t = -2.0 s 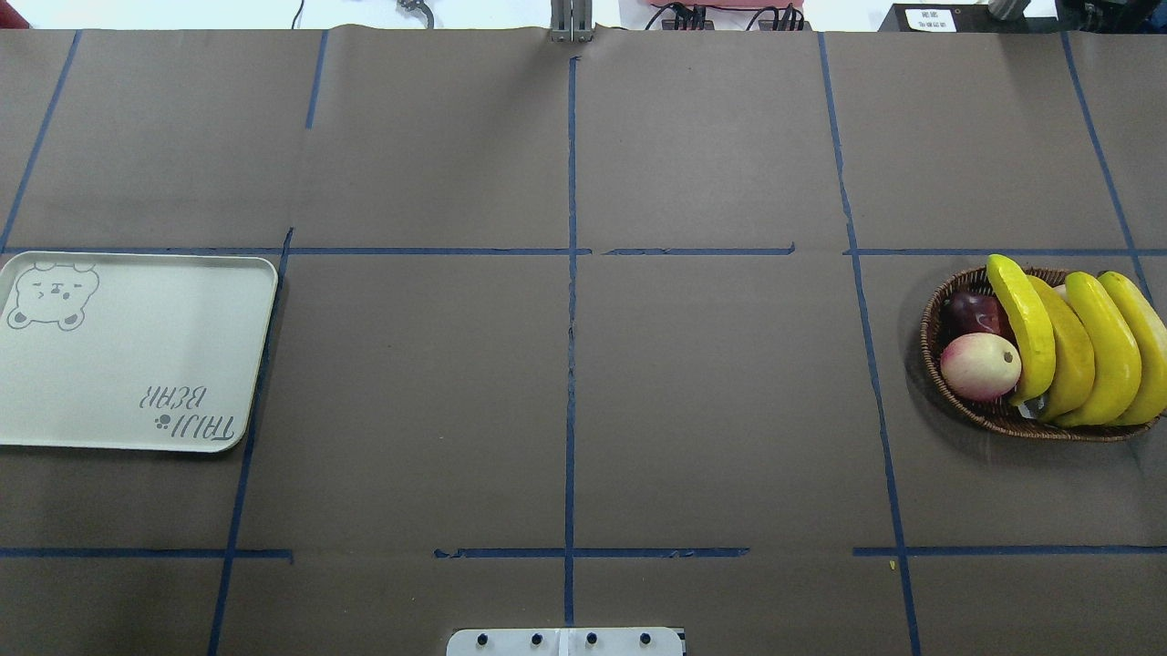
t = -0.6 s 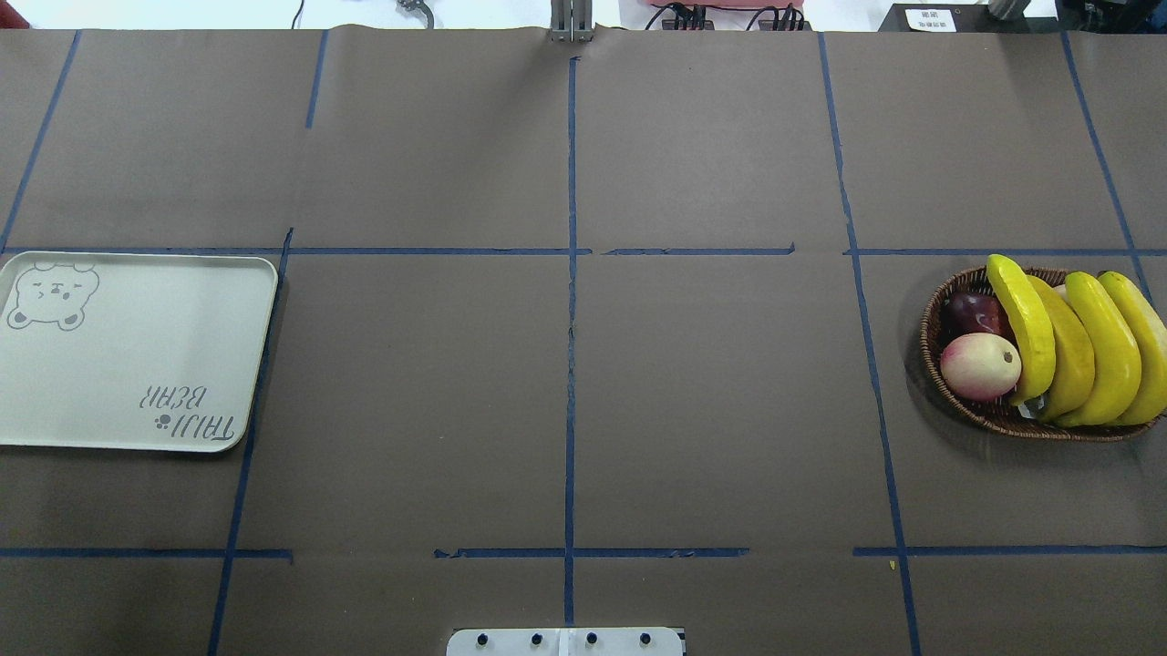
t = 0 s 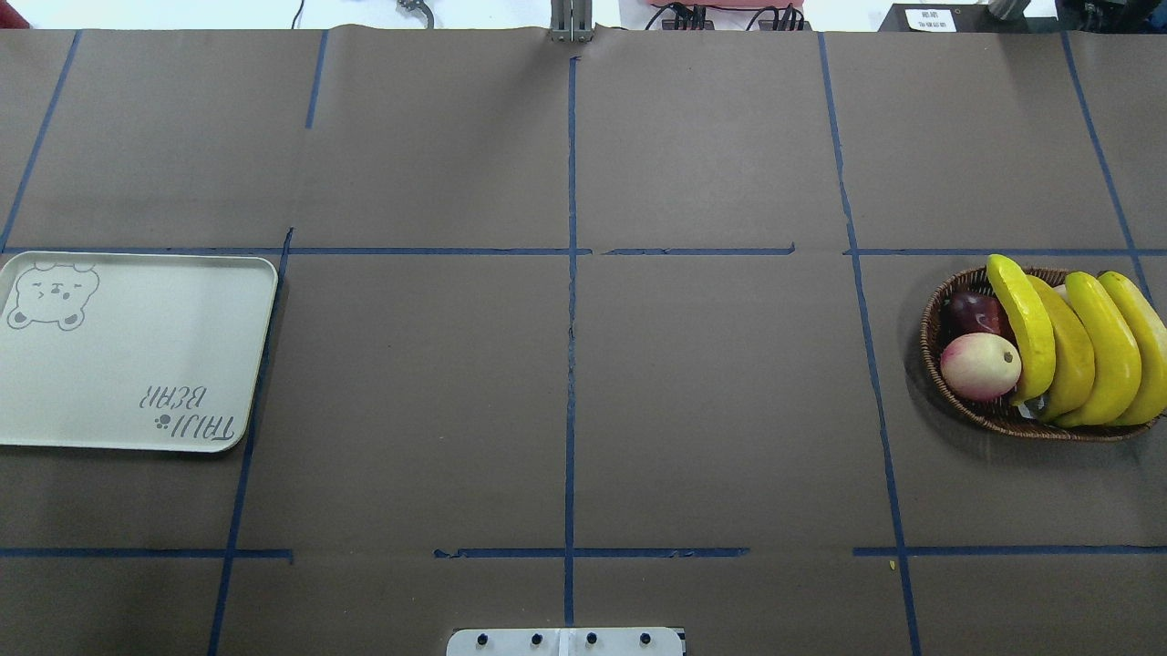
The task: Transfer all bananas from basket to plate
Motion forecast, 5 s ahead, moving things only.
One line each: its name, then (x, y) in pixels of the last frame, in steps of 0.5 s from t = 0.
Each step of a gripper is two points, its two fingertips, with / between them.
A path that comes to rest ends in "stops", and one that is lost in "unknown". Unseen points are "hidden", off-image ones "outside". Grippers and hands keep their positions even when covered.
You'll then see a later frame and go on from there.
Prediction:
robot's right gripper: outside outside outside outside outside outside outside (1161, 352)/outside (1153, 356)/outside (1146, 363)/outside (1144, 368)/outside

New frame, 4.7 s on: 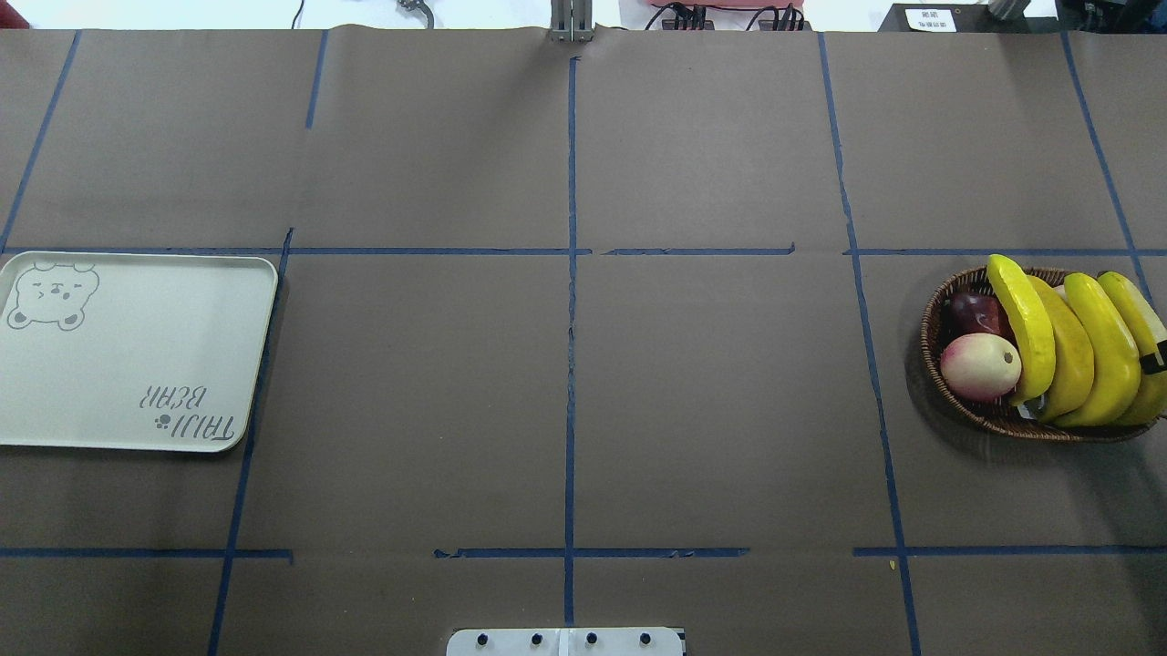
yellow banana: (1143, 348) (1146, 347) (1148, 346) (1156, 346) (1165, 346) hidden hidden (1116, 166) (864, 204) (644, 272) (568, 313)
robot's left gripper: outside outside outside outside outside outside outside outside outside (129, 185)/(180, 153) (324, 197)/(367, 146)
robot's right gripper: (1145, 366)/outside (1145, 369)/outside (1149, 370)/outside (1146, 363)/outside outside outside outside (1116, 171)/(1143, 172) (853, 226)/(879, 228) (629, 299)/(659, 302) (555, 340)/(587, 345)

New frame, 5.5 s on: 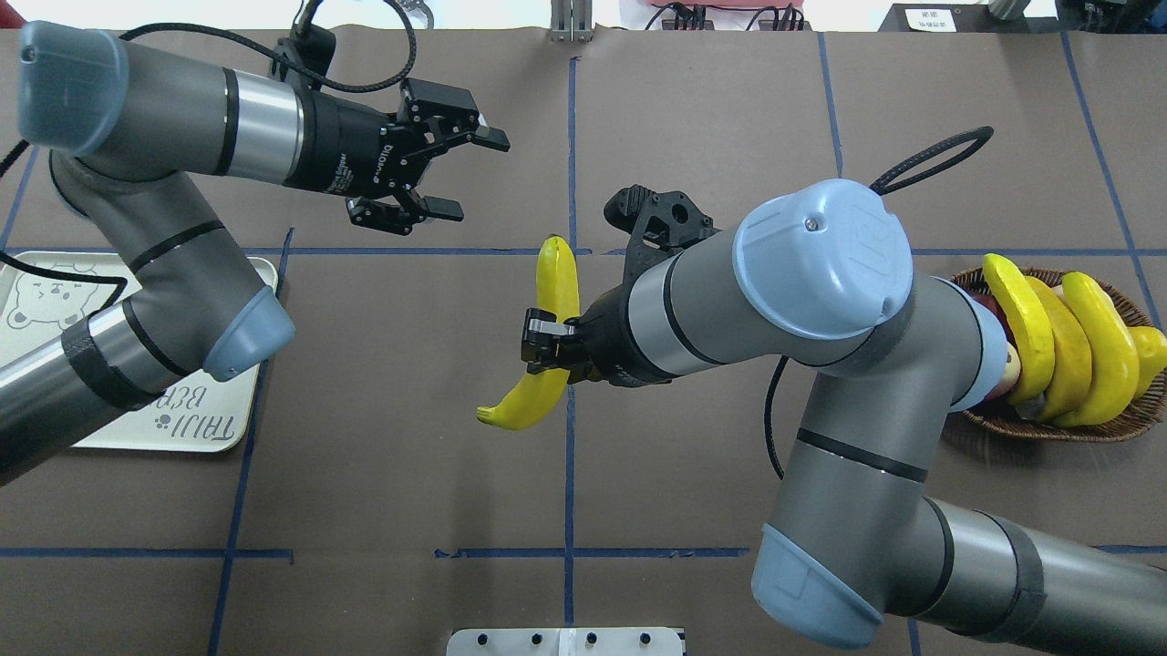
yellow banana: (549, 339) (542, 339) (543, 340) (545, 340) (550, 341) (543, 338) (447, 295) (284, 277) (115, 309) (45, 333) (42, 338)
robot's left gripper: (463, 211)/(506, 148) (508, 252)/(553, 197) (527, 293)/(576, 247) (532, 301)/(577, 260) (553, 294)/(573, 277) (547, 293)/(565, 277) (485, 239)/(502, 222) (293, 229)/(311, 217) (100, 268)/(122, 262) (41, 304)/(64, 299) (28, 307)/(52, 302)
robot's right gripper: (533, 365)/(565, 373) (529, 367)/(561, 374) (528, 367)/(561, 373) (530, 365)/(563, 371) (529, 364)/(567, 371) (514, 345)/(599, 363) (547, 347)/(633, 365) (638, 309)/(720, 324) (735, 292)/(815, 291) (755, 288)/(834, 285) (756, 288)/(835, 285)

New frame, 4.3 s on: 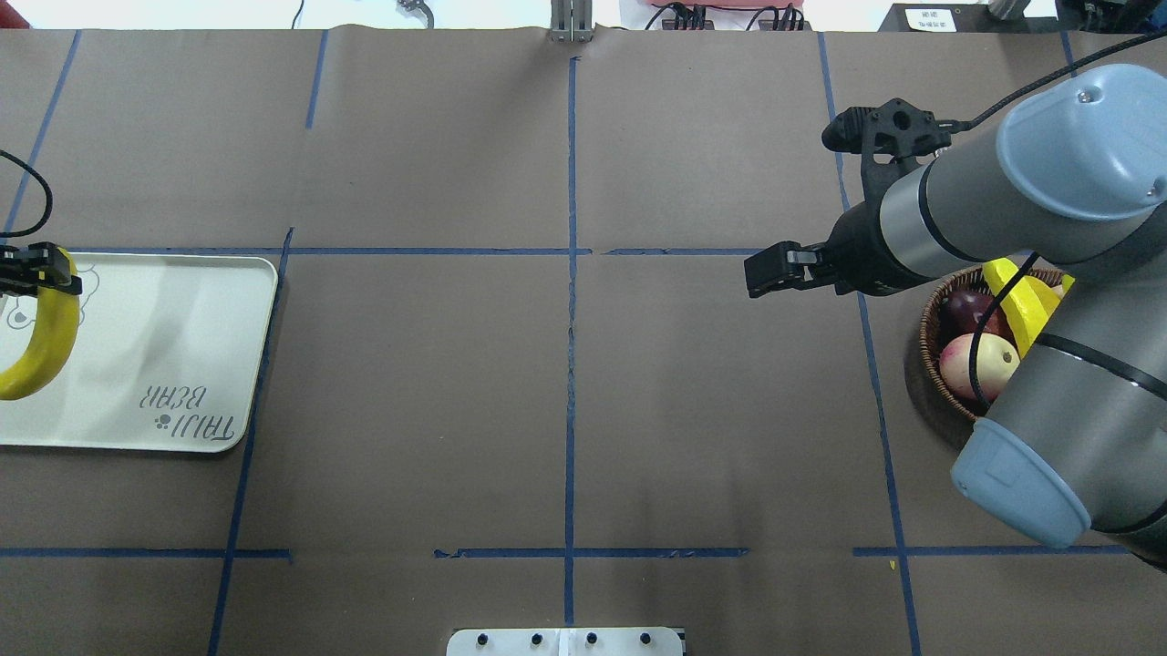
robot's left gripper: (57, 290)/(80, 285) (34, 307)/(58, 302) (23, 309)/(48, 305) outside/(61, 299) outside/(65, 287) (19, 287)/(86, 270) (42, 279)/(108, 257) (49, 276)/(114, 254) stops
robot's right gripper: (753, 288)/(831, 285) (756, 288)/(834, 285) (760, 285)/(839, 282) (790, 269)/(870, 268) (849, 265)/(930, 255) (1003, 273)/(1082, 260) (1095, 319)/(1163, 306) (1102, 345)/(1155, 340) (1101, 357)/(1154, 355) (1088, 372)/(1142, 368) (1088, 372)/(1130, 369)

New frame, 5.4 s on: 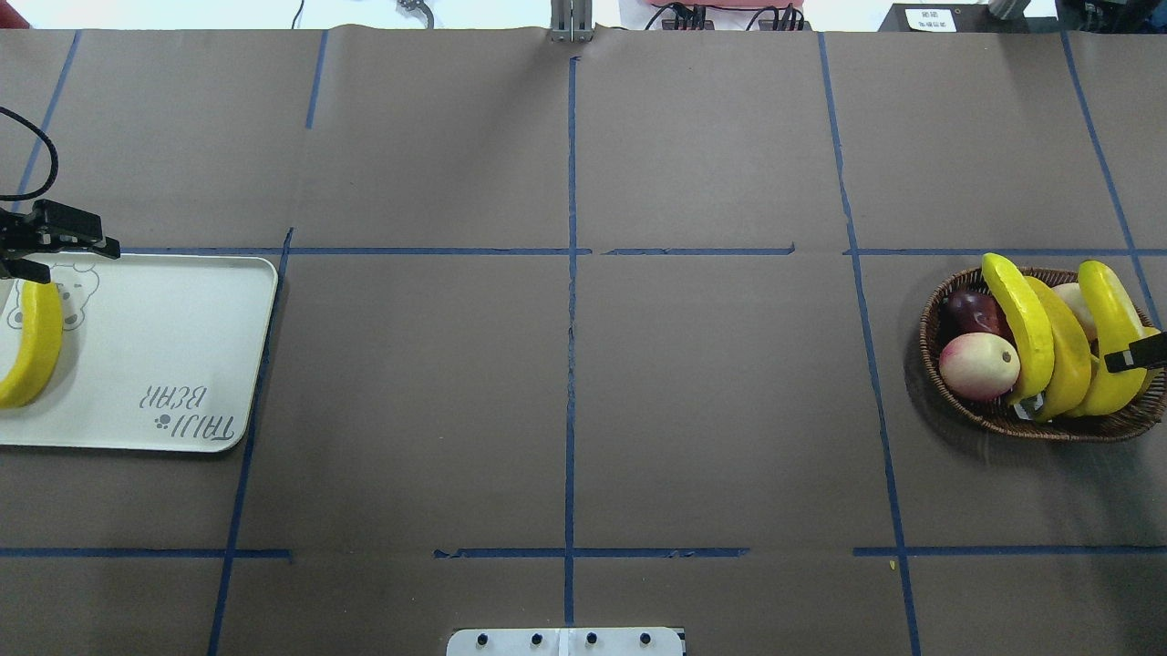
yellow banana: (1116, 341) (1135, 314) (1155, 288) (1063, 270) (835, 264) (697, 290) (594, 327) (581, 341) (578, 348) (578, 355) (565, 349)
robot's left gripper: (51, 274)/(116, 252) (52, 272)/(117, 250) (53, 271)/(118, 248) (74, 272)/(138, 246) (140, 256)/(201, 224) (279, 252)/(334, 209) (431, 302)/(479, 252) (530, 313)/(581, 265) (569, 314)/(612, 275) (584, 312)/(606, 293) (574, 307)/(594, 288)
robot's right gripper: (1110, 362)/(1132, 361) (1151, 348)/outside outside (1136, 281)/(1154, 280) (832, 270)/(856, 272) (613, 343)/(641, 345) (580, 355)/(608, 356) (566, 371)/(595, 372) (562, 380)/(591, 380) (561, 380)/(593, 380) (553, 373)/(624, 375)

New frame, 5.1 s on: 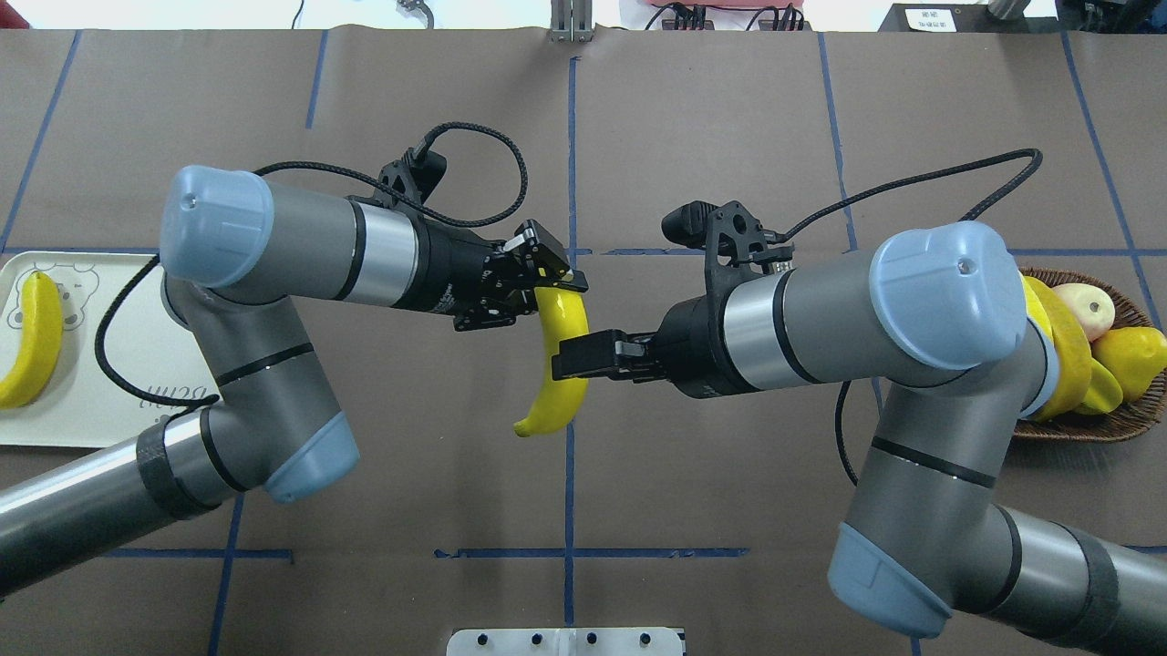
yellow banana: (562, 348) (357, 342) (152, 335) (76, 341) (70, 343) (79, 344) stops
robot's left gripper: (561, 301)/(582, 283) (393, 241)/(413, 224) (153, 283)/(175, 276) (83, 304)/(110, 297) (78, 306)/(106, 299) (52, 302)/(108, 293) (57, 296)/(130, 283) (98, 284)/(169, 265) (145, 280)/(213, 256) (157, 279)/(224, 255) (162, 277)/(230, 254)
robot's right gripper: (558, 367)/(631, 370) (653, 308)/(732, 315) (790, 273)/(869, 254) (876, 248)/(954, 231) (892, 236)/(971, 222) (902, 227)/(981, 216) (954, 229)/(1032, 216) (1081, 284)/(1152, 269) (1085, 329)/(1157, 319) (1066, 359)/(1136, 348) (1057, 365)/(1127, 351)

